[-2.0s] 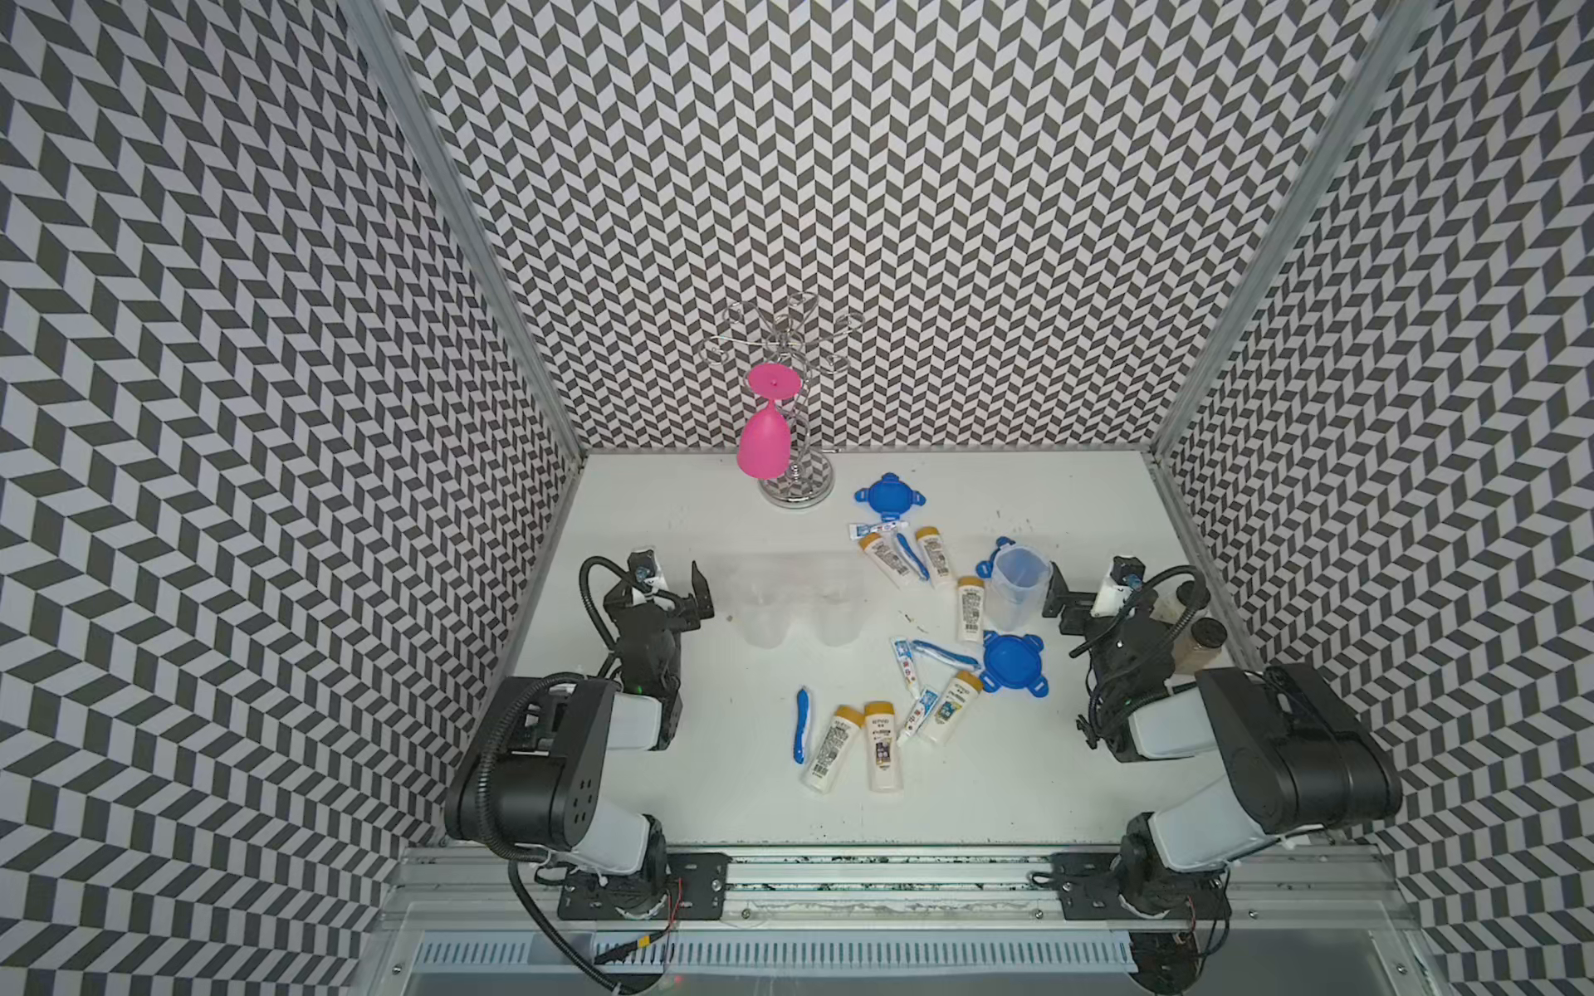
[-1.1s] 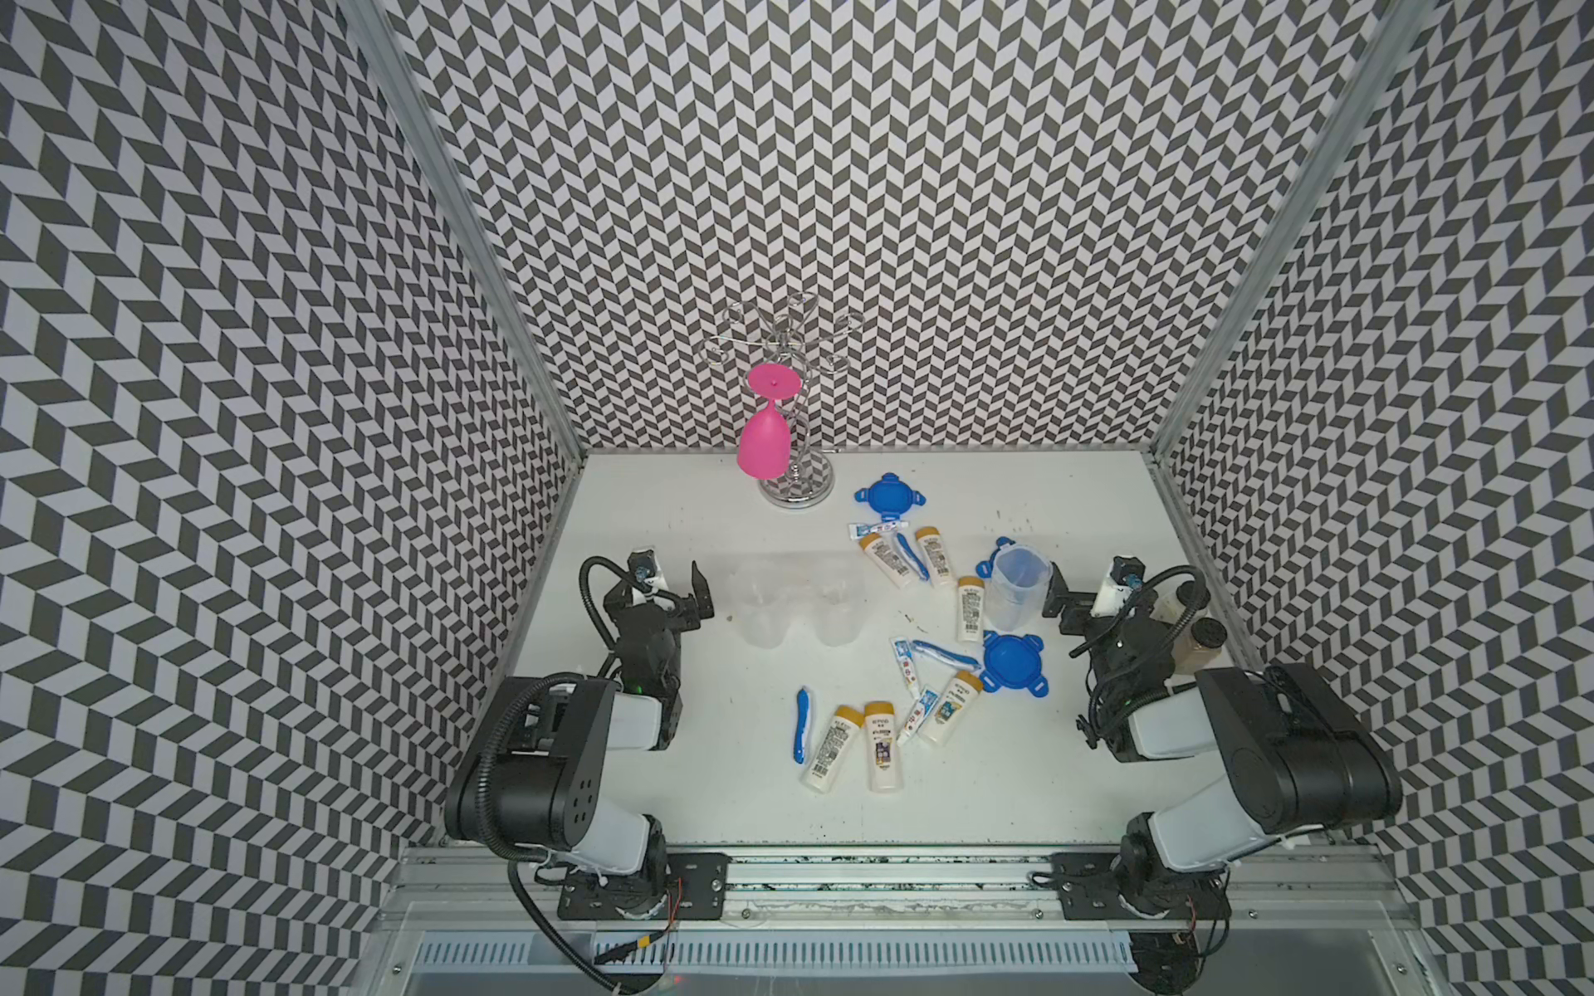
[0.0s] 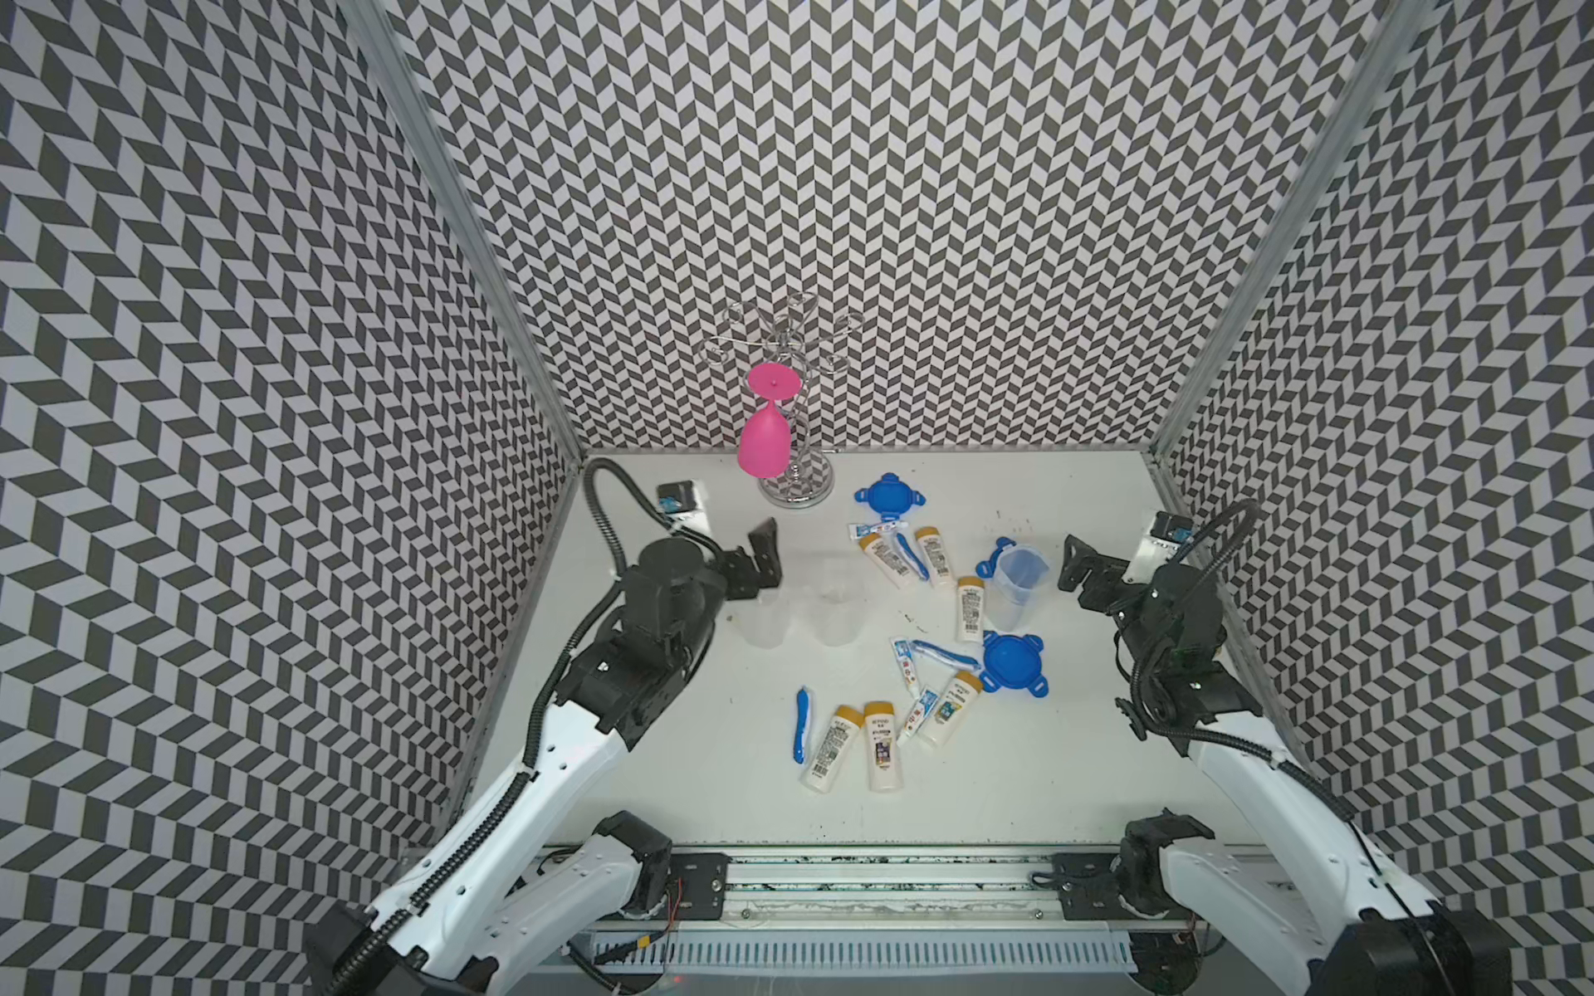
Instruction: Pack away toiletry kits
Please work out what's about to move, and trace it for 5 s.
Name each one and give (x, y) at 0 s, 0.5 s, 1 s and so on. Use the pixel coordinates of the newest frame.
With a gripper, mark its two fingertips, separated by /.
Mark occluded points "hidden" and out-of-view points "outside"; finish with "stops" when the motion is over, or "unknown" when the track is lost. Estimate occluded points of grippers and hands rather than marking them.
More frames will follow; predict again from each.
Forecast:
white bottle with yellow cap: (832, 747) (832, 747) hidden hidden hidden hidden (862, 682) (858, 645) (845, 548) (845, 563) (837, 589)
left gripper: (772, 520)/(780, 555) (872, 719)/(858, 765) (861, 748)/(842, 786) (856, 754)/(831, 783) (860, 747)/(834, 765) (870, 729)/(845, 736) (879, 712)/(857, 707) (879, 714)/(850, 706) (827, 673)/(804, 723) (828, 677)/(807, 726) (830, 686)/(818, 733)
right gripper: (1068, 535)/(1061, 580) (986, 585)/(1007, 625) (974, 612)/(999, 645) (974, 611)/(999, 645) (950, 626)/(972, 655) (909, 651)/(927, 671) (869, 677)/(882, 687) (860, 632)/(868, 644) (842, 534)/(852, 546) (841, 549)/(853, 564) (837, 558)/(860, 582)

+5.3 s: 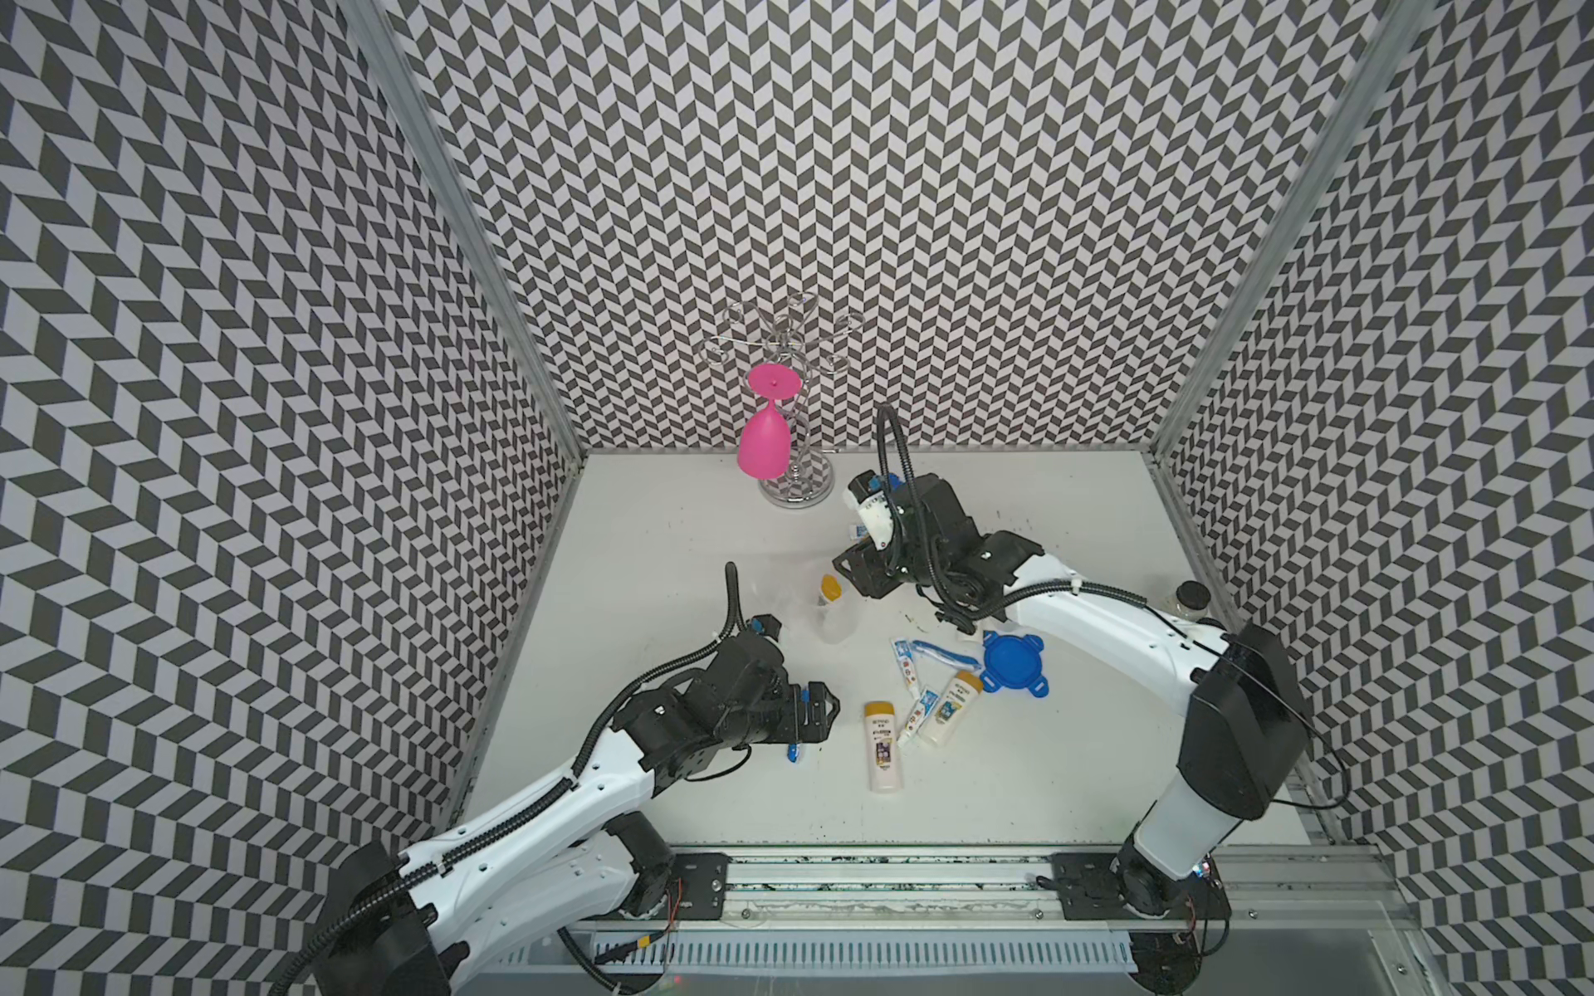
white bottle with yellow cap: (882, 745) (882, 745) hidden hidden (864, 749) (867, 720) (870, 696) (867, 685) (849, 567) (841, 548) (845, 575)
left gripper: (832, 692)/(824, 737) (873, 723)/(866, 774) (907, 746)/(893, 791) (913, 761)/(892, 799) (879, 764)/(856, 797) (872, 749)/(849, 756) (872, 736)/(849, 724) (867, 727)/(842, 715) (829, 717)/(812, 756) (819, 720)/(806, 771) (821, 729)/(811, 776)
right gripper: (834, 563)/(864, 593) (949, 545)/(971, 588) (974, 561)/(996, 602) (973, 577)/(996, 613) (963, 607)/(990, 633) (917, 641)/(925, 670) (878, 663)/(876, 689) (862, 662)/(867, 675) (842, 552)/(851, 565) (833, 534)/(845, 546) (837, 558)/(852, 572)

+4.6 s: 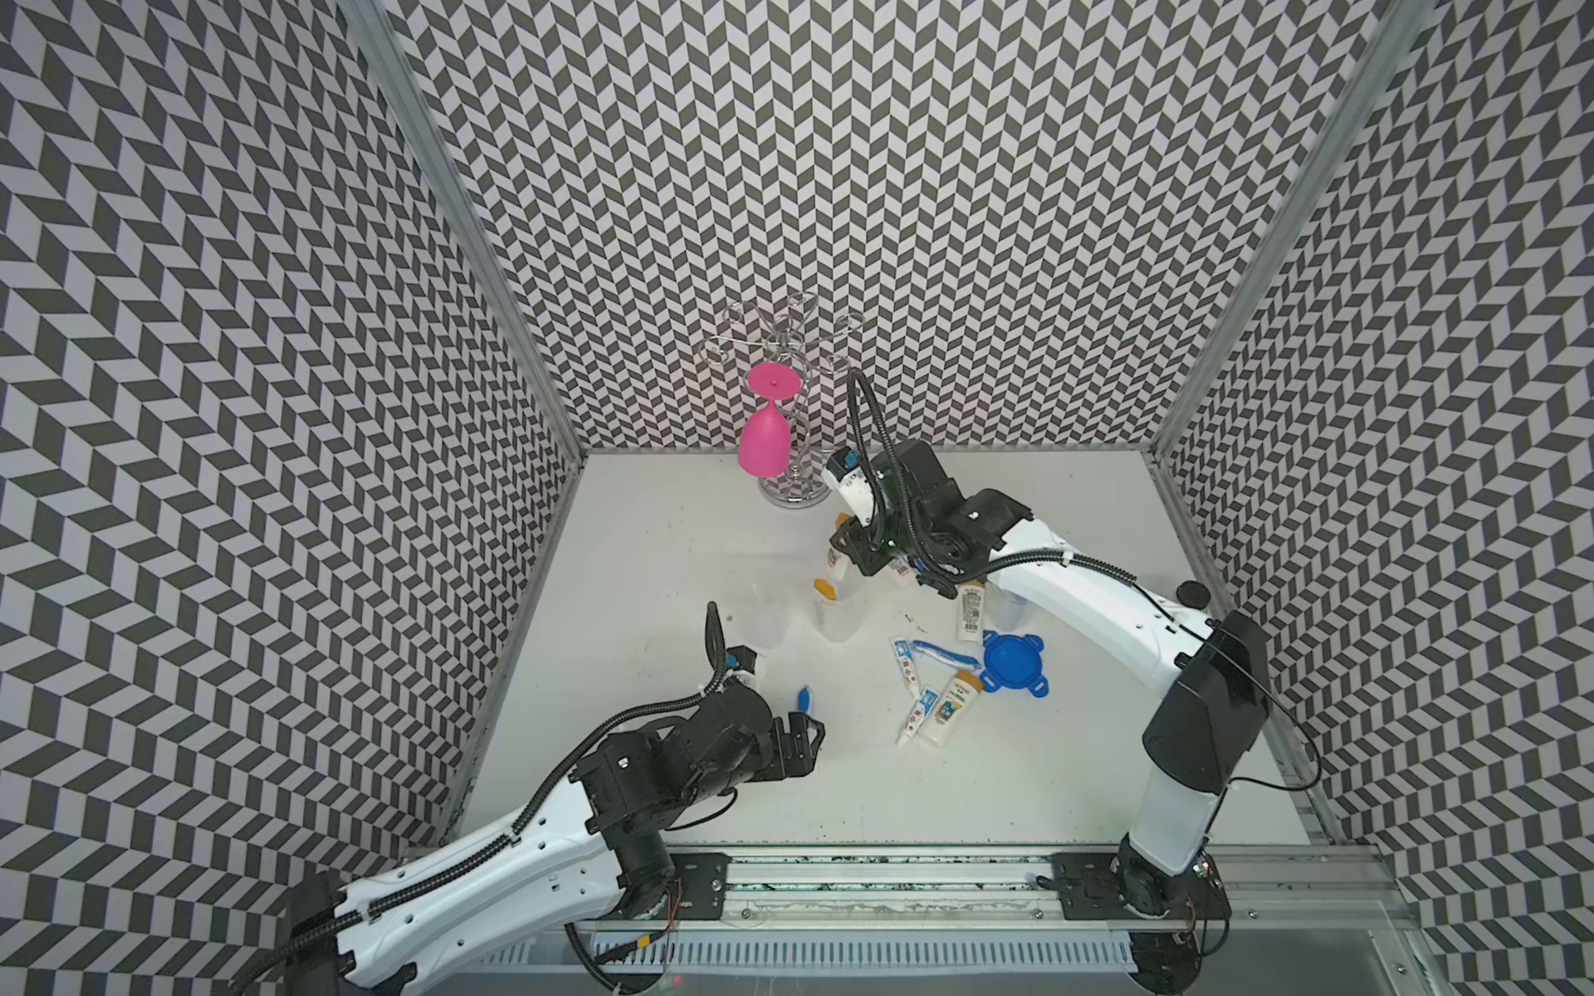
white bottle with yellow cap: (839, 553) (847, 583) (848, 599) (849, 608) stops
blue toothbrush: (800, 725) hidden hidden hidden (822, 685) (854, 667) (862, 665) (854, 600) (849, 570) (849, 587) (851, 603)
left gripper: (819, 722)/(807, 772) (822, 732)/(812, 777) (824, 735)/(810, 764) (826, 727)/(811, 743) (829, 705)/(814, 712) (859, 692)/(844, 687) (867, 695)/(849, 685) (855, 708)/(836, 740) (849, 716)/(831, 769) (854, 715)/(838, 766) (853, 706)/(837, 756)
right gripper: (832, 538)/(844, 550) (839, 565)/(854, 580) (841, 572)/(862, 595) (849, 573)/(877, 599) (864, 568)/(899, 593) (877, 647)/(887, 662) (857, 650)/(867, 660) (847, 585)/(857, 597) (843, 551)/(853, 564) (841, 560)/(861, 579) (870, 584)/(904, 614)

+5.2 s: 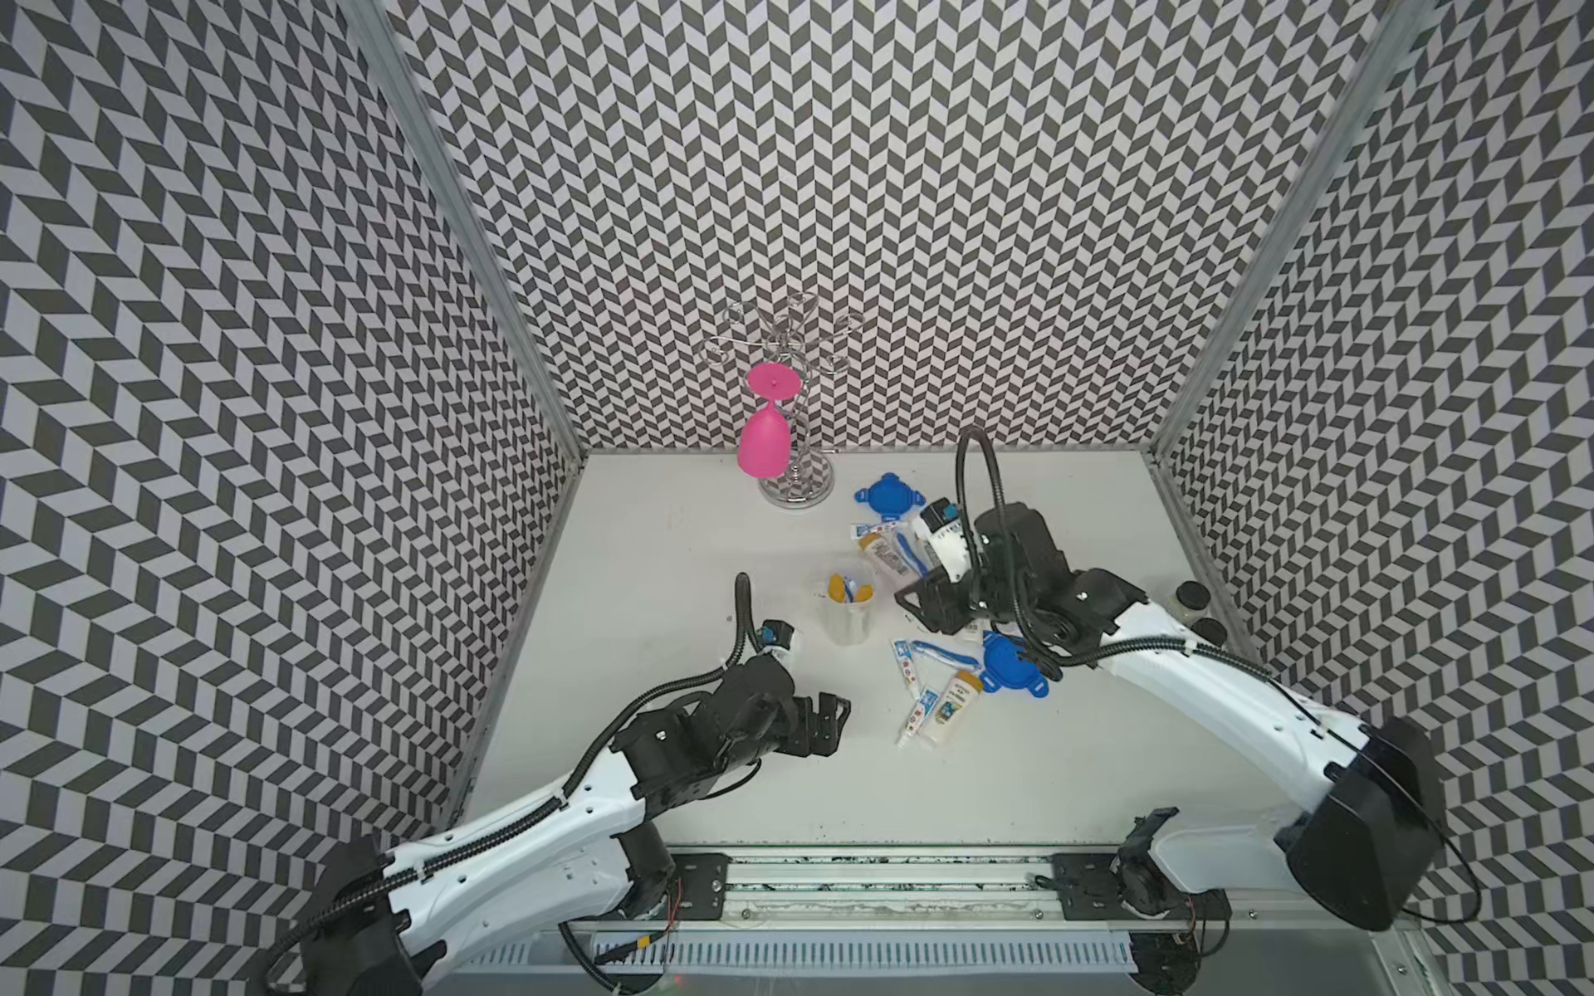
small toothpaste tube: (907, 670) (907, 670) (907, 667) (914, 654) (915, 639) (905, 626) (890, 613) (849, 582) hidden hidden hidden
left gripper: (849, 702)/(832, 752) (834, 687)/(819, 740) (832, 687)/(817, 740) (854, 672)/(833, 722) (893, 643)/(873, 675) (906, 612)/(892, 632) (890, 586)/(877, 603) (859, 564)/(850, 592) (854, 569)/(847, 600) (865, 577)/(853, 617) (882, 575)/(860, 628)
right gripper: (894, 595)/(929, 627) (904, 667)/(924, 695) (902, 667)/(919, 690) (917, 667)/(930, 673) (920, 661)/(933, 661) (912, 659)/(932, 647) (903, 662)/(938, 631) (914, 656)/(951, 681) (928, 643)/(960, 682) (971, 616)/(990, 654) (1012, 613)/(1018, 650)

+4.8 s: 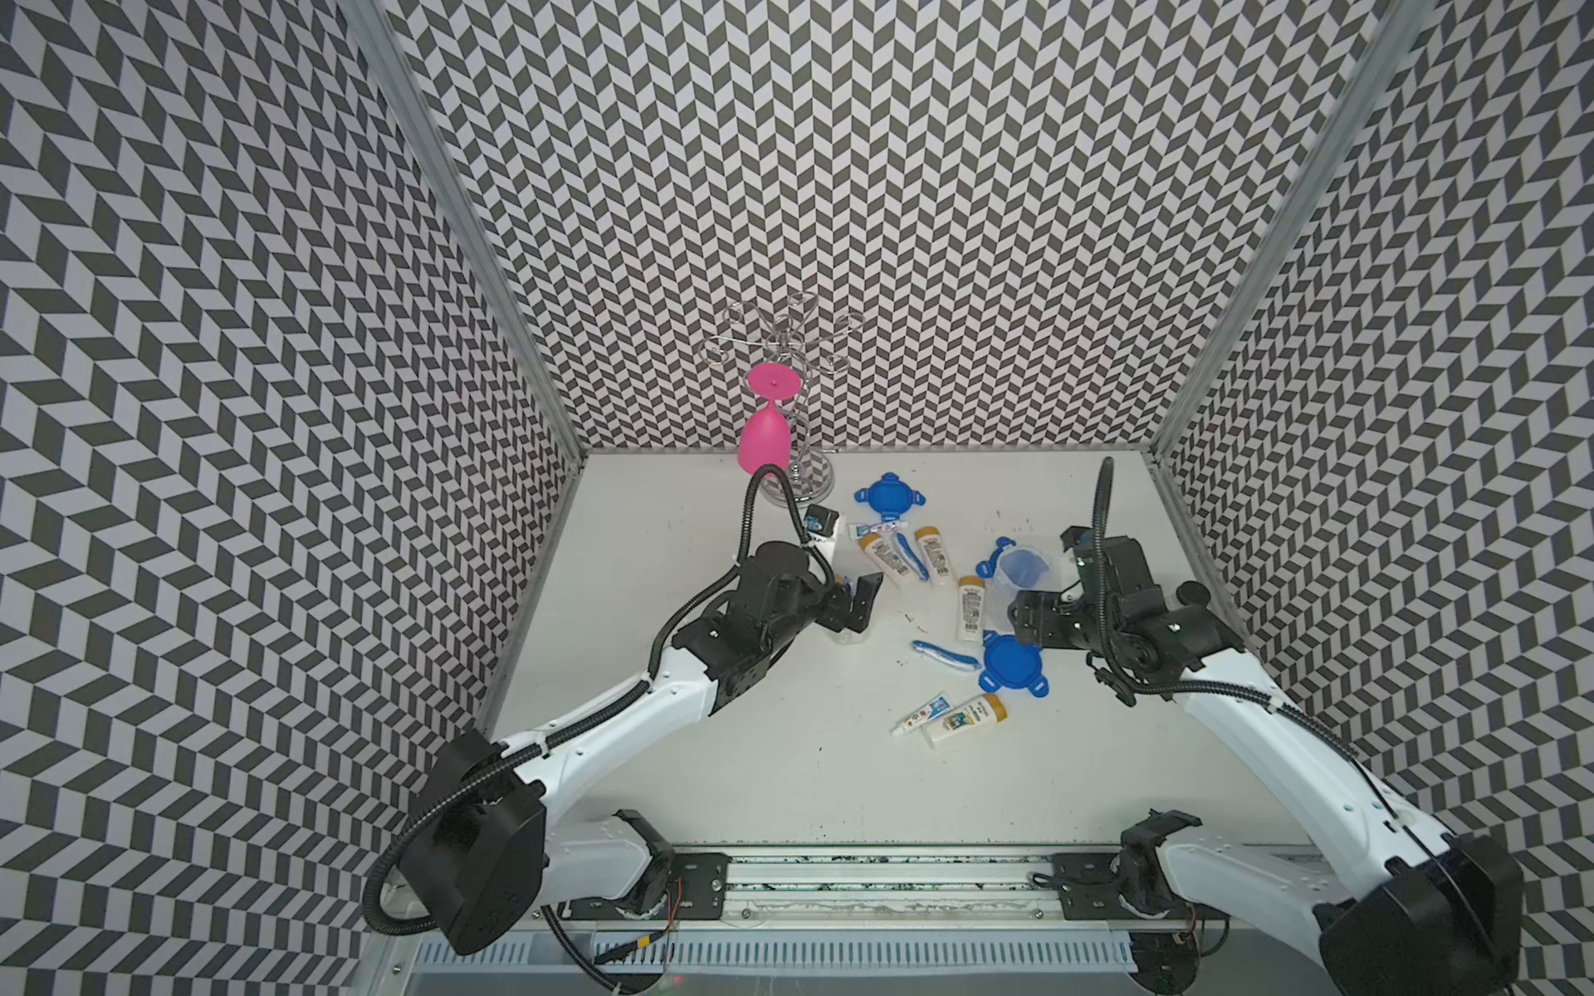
blue lid with tabs: (1011, 662) (1011, 662) (1011, 662) (1011, 660) (1011, 658) (1001, 657) (974, 687) stops
left gripper: (882, 575)/(862, 627) (882, 575)/(857, 630) (879, 583)/(852, 637) (864, 576)/(839, 630) (850, 569)/(827, 622) (847, 565)/(822, 620) (844, 565)/(822, 620) (842, 575)/(817, 630) stops
right gripper: (1011, 603)/(1021, 642) (1014, 627)/(1014, 662) (1019, 640)/(1014, 675) (1025, 641)/(1020, 676) (1032, 642)/(1027, 677) (1011, 655)/(1006, 687) (986, 677)/(984, 717) (961, 690)/(964, 735) (947, 665)/(954, 712) stops

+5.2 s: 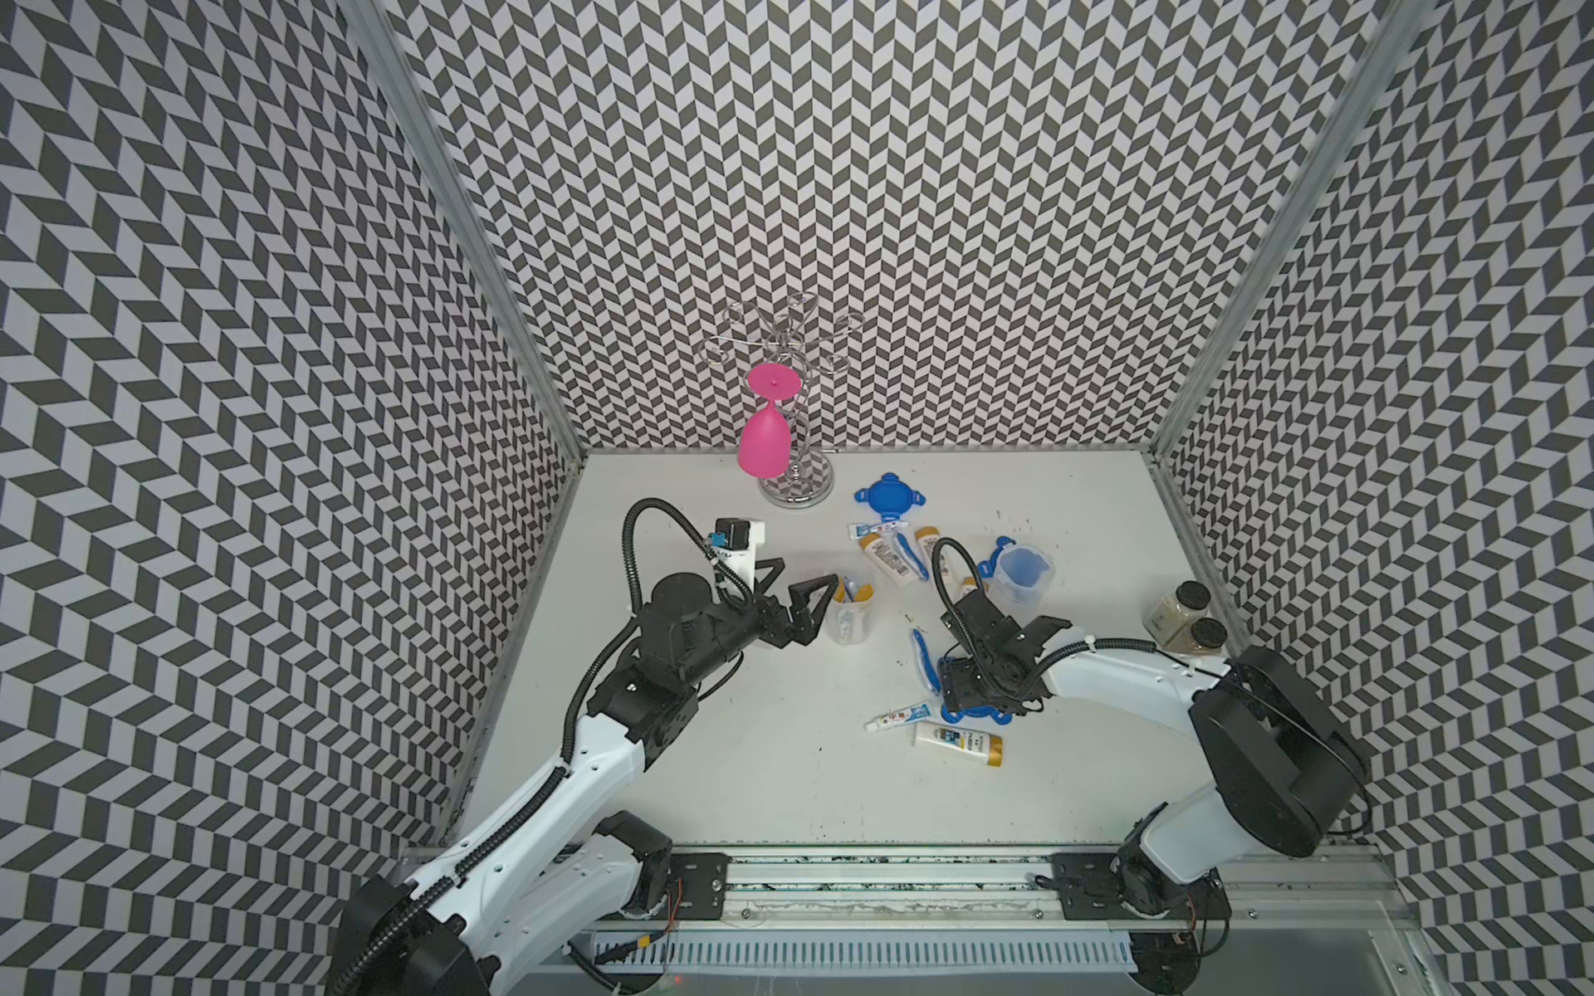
blue lid with tabs: (976, 692) (974, 637) (917, 577) (858, 582) stops
left gripper: (837, 575)/(812, 635) (824, 585)/(804, 642) (797, 567)/(784, 624) (767, 579)/(759, 634) (751, 585)/(743, 637) (754, 571)/(747, 623) (786, 559)/(779, 610) (820, 548)/(813, 597) (855, 536)/(847, 584) stops
right gripper: (941, 662)/(951, 707) (944, 620)/(954, 662) (891, 568)/(908, 608) (831, 575)/(853, 608) (822, 580)/(845, 612) (820, 580)/(844, 613) (846, 575)/(871, 608) (874, 569)/(899, 603) (902, 563)/(927, 598) (899, 565)/(922, 600) (893, 568)/(914, 602)

